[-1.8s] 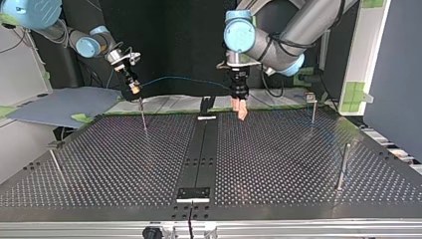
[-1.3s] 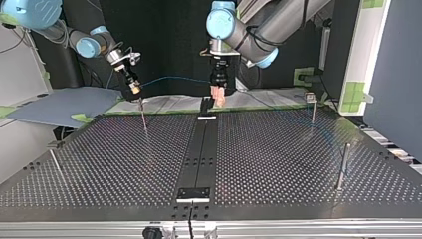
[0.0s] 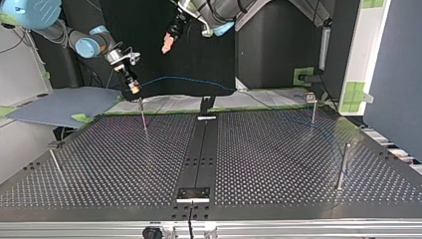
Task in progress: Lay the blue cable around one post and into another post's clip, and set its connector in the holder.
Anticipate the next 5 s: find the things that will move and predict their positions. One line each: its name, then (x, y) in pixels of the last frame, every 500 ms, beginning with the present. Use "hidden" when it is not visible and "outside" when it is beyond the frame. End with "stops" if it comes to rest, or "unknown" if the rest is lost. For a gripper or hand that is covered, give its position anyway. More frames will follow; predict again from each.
blue cable with connector: (258, 101) (257, 102) (256, 102) (254, 103) (254, 103) (254, 106) (253, 108) (253, 101) (251, 108) stops
robot's left gripper: (169, 41) (169, 56) (163, 54) (163, 59) (169, 72) (170, 79) (166, 92) (166, 92) (167, 94) (164, 97) (159, 97)
robot's right gripper: (136, 88) (134, 89) (132, 90) (129, 91) (128, 91) (128, 90) (128, 90) (128, 90) (125, 91) (120, 95) (118, 99)

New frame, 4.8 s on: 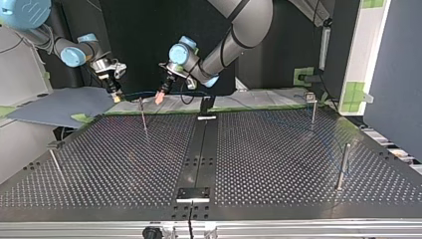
blue cable with connector: (249, 108) (248, 108) (246, 111) (245, 110) (244, 111) (243, 112) stops
robot's left gripper: (160, 97) (159, 99) (162, 101) (162, 100) (164, 103) (166, 110) (167, 112) (169, 113) (168, 112) (163, 108) (170, 106)
robot's right gripper: (119, 98) (116, 101) (112, 104) (112, 104) (111, 105) (110, 106) (107, 110) (104, 114) stops

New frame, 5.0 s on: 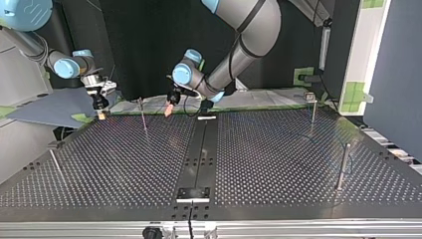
robot's left gripper: (170, 106) (171, 94) (166, 88) (161, 94) (161, 94) (162, 94) (163, 95) (164, 98) (171, 106) stops

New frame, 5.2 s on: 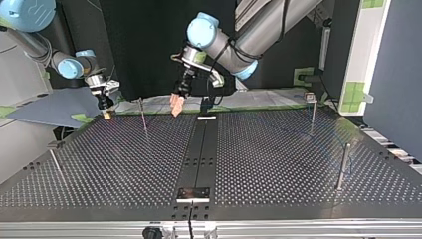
robot's left gripper: (177, 102) (198, 101) (224, 103) (245, 98) (267, 92) (280, 88) (304, 106) (332, 118) (337, 129) (341, 139) (340, 144)

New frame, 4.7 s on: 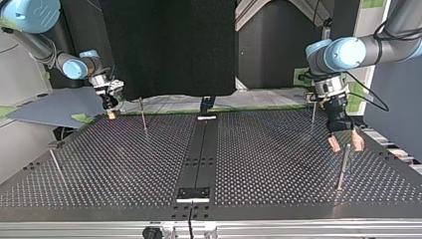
blue cable with connector: (243, 112) (243, 112) (243, 112) (243, 112) (239, 114) (233, 116) (227, 118) (220, 121) (213, 123) (206, 121) (206, 120)
robot's left gripper: (344, 141) (337, 143) (347, 154) (343, 155) stops
robot's right gripper: (115, 114) (116, 114) (116, 114) (116, 115) (109, 118) (99, 115) (93, 110) (78, 123) (64, 132) (49, 132) (48, 132)

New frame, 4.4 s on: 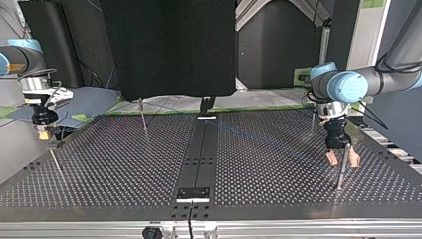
robot's right gripper: (48, 133) (48, 132) (46, 135) (50, 133) (52, 138) (57, 139) (56, 141) stops

